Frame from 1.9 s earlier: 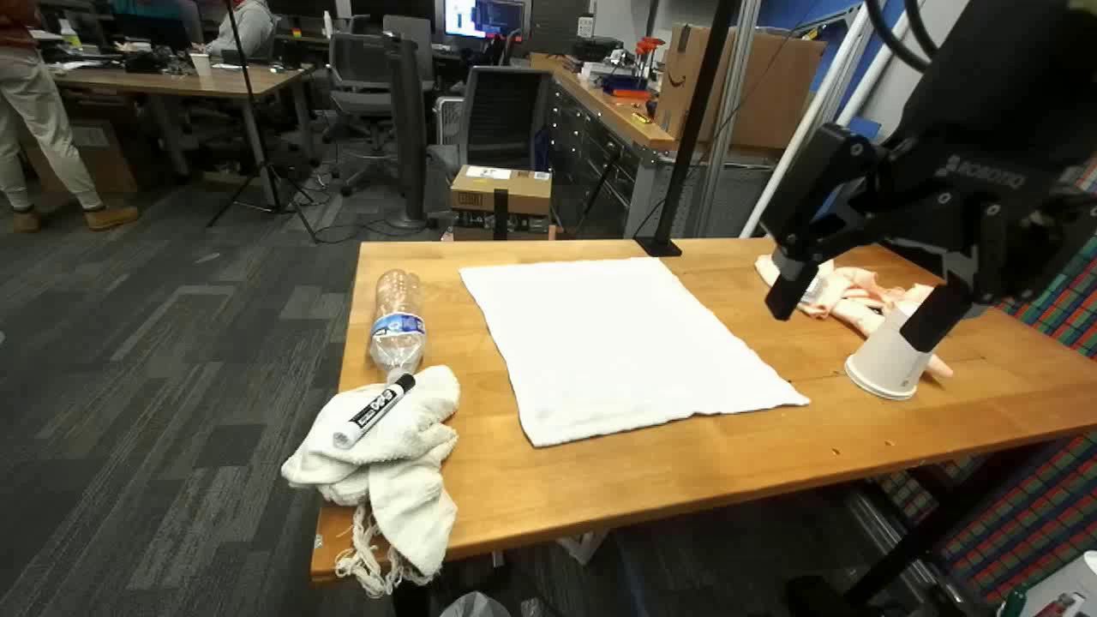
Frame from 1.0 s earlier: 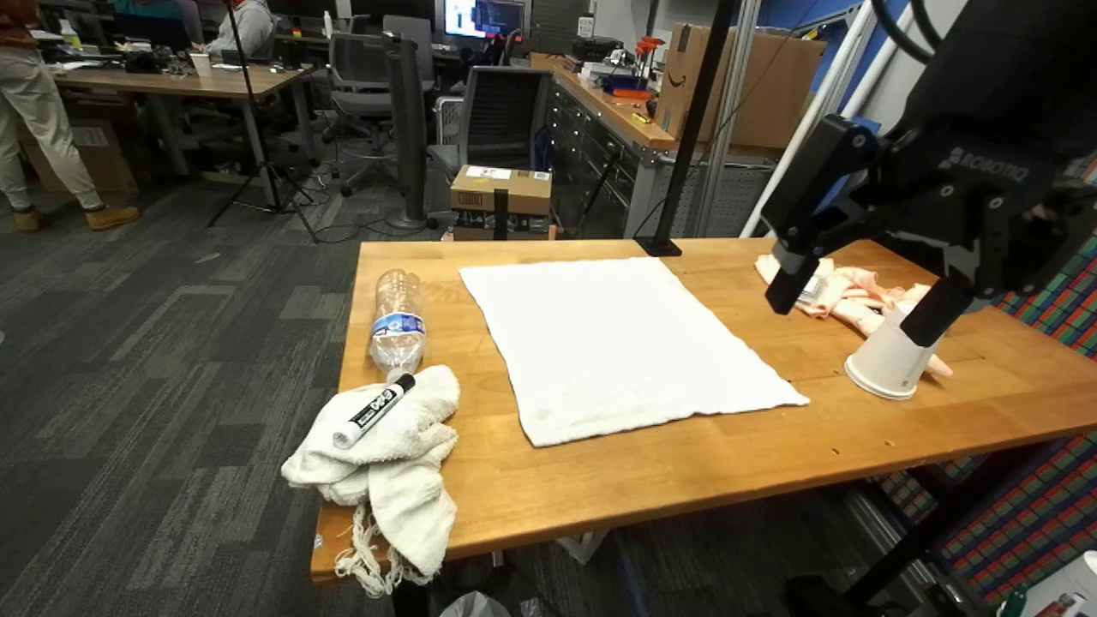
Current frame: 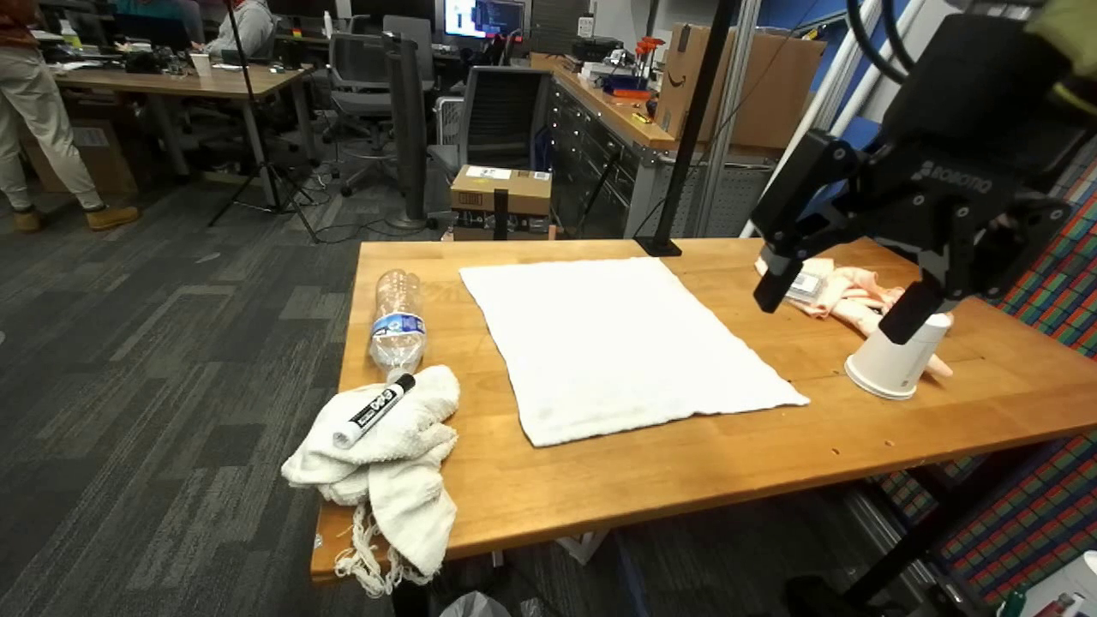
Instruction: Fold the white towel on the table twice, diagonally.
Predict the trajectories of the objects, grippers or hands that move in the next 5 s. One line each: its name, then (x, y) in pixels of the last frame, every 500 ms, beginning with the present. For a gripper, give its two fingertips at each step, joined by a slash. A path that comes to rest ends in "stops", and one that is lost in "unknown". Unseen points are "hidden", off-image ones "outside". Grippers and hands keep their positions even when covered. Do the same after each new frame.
gripper: (890, 333)/(771, 307) (834, 309)/(745, 280) (828, 296)/(752, 274) (828, 316)/(757, 300) (833, 338)/(764, 319) (834, 352)/(767, 329) (821, 369)/(755, 344) (815, 384)/(749, 359) (811, 397)/(745, 371) (808, 414)/(742, 388) (798, 413)/(749, 392)

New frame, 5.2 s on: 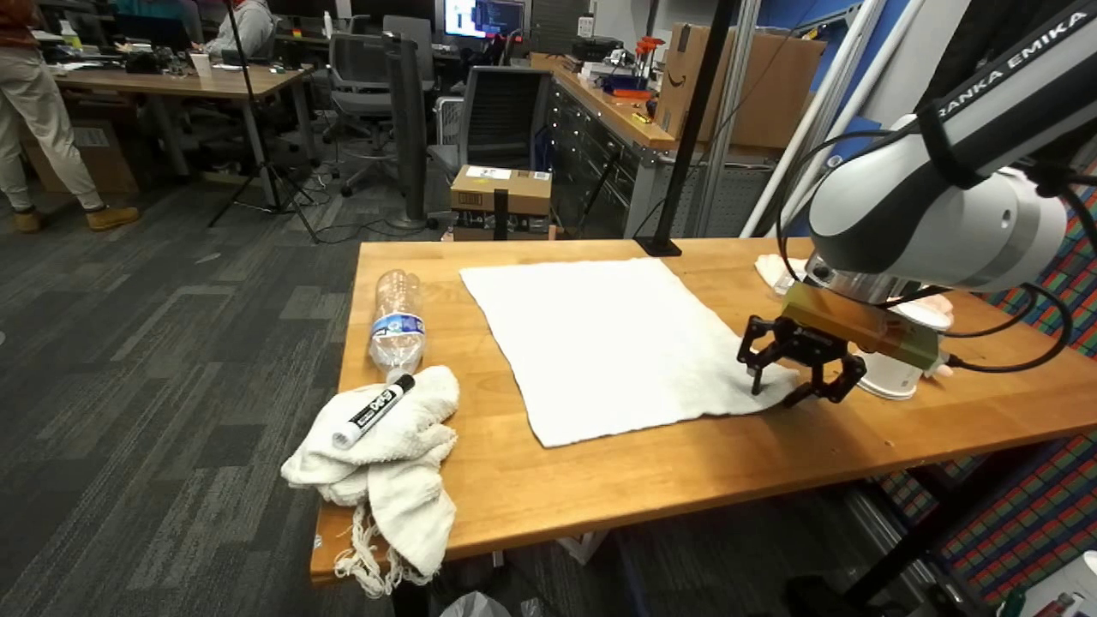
white towel: (619, 348) (625, 350) (628, 350) (617, 349) (599, 343) (577, 332) (561, 327) stops
gripper: (787, 408)/(753, 394) (777, 399)/(770, 396) (782, 356)/(774, 354) (747, 306)/(738, 304) (675, 271)/(667, 269) (576, 232)/(569, 229) (517, 248)/(510, 246) (511, 273)/(478, 261) (524, 254)/(470, 233) (594, 233)/(538, 219) (646, 229)/(592, 220)

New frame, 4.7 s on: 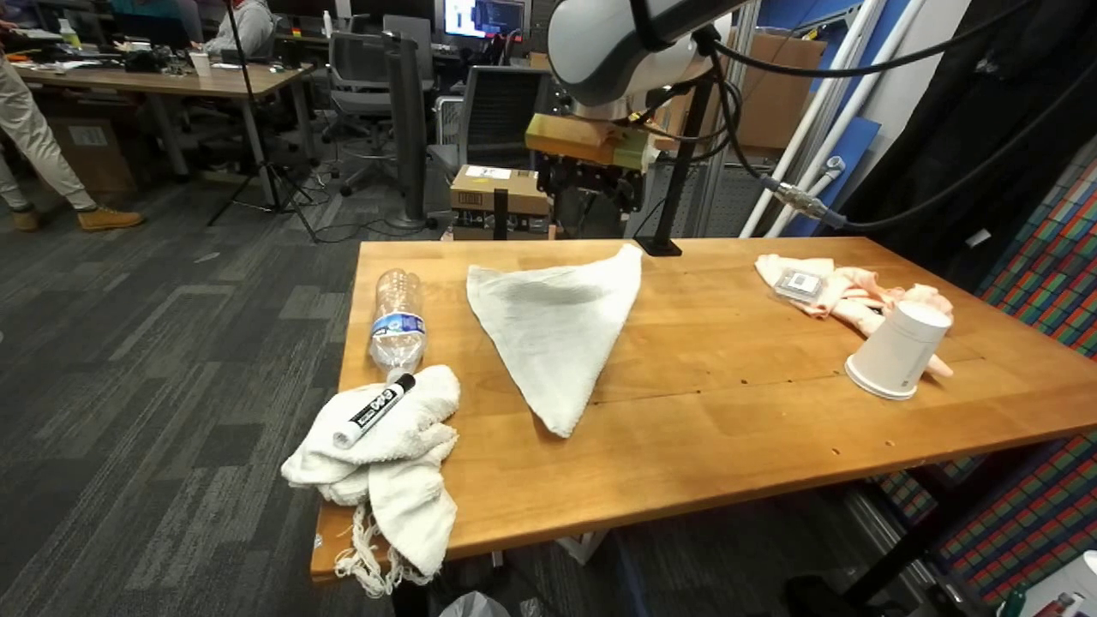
gripper: (617, 230)/(563, 218) (654, 230)/(601, 221) (656, 231)/(606, 223) (644, 232)/(596, 224) (651, 239)/(605, 232) (646, 254)/(601, 245) (645, 266)/(601, 257) (640, 272)/(604, 263) (617, 268)/(606, 265) (593, 258)/(588, 256) (569, 227)/(564, 226)

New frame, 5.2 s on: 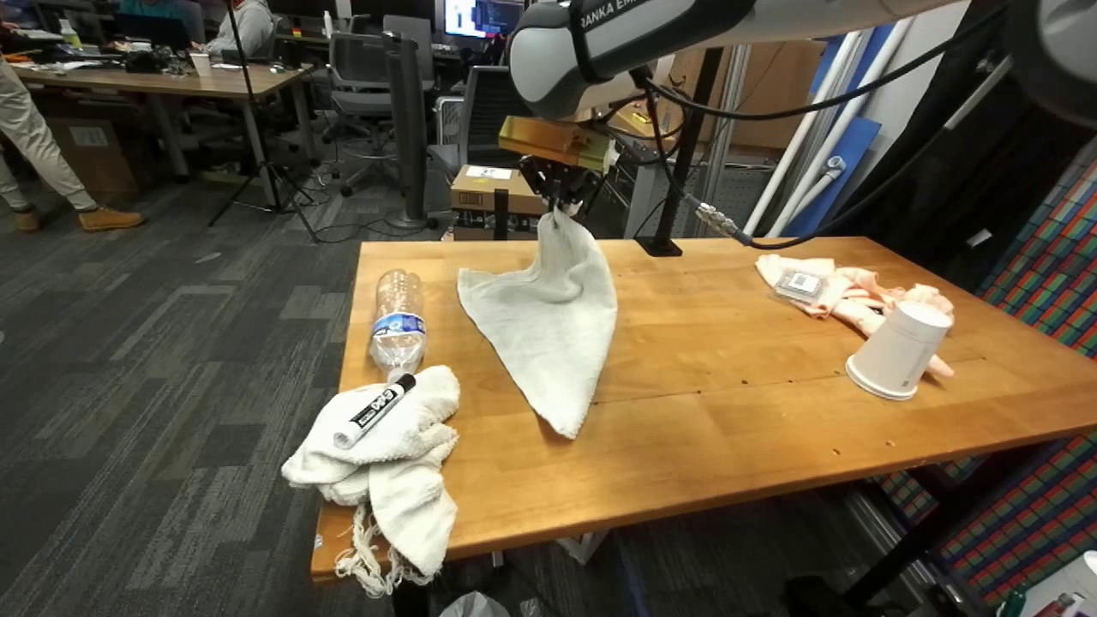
white towel: (548, 322) (545, 329) (546, 343) (545, 358) (545, 372) (548, 381) stops
gripper: (561, 218)/(556, 216) (534, 238)/(528, 236) (549, 286)/(542, 284) (586, 343)/(578, 340) (598, 377)/(587, 373) (625, 387)/(577, 369) (645, 390)/(570, 361) (621, 387)/(551, 349) (602, 371)/(535, 322) stops

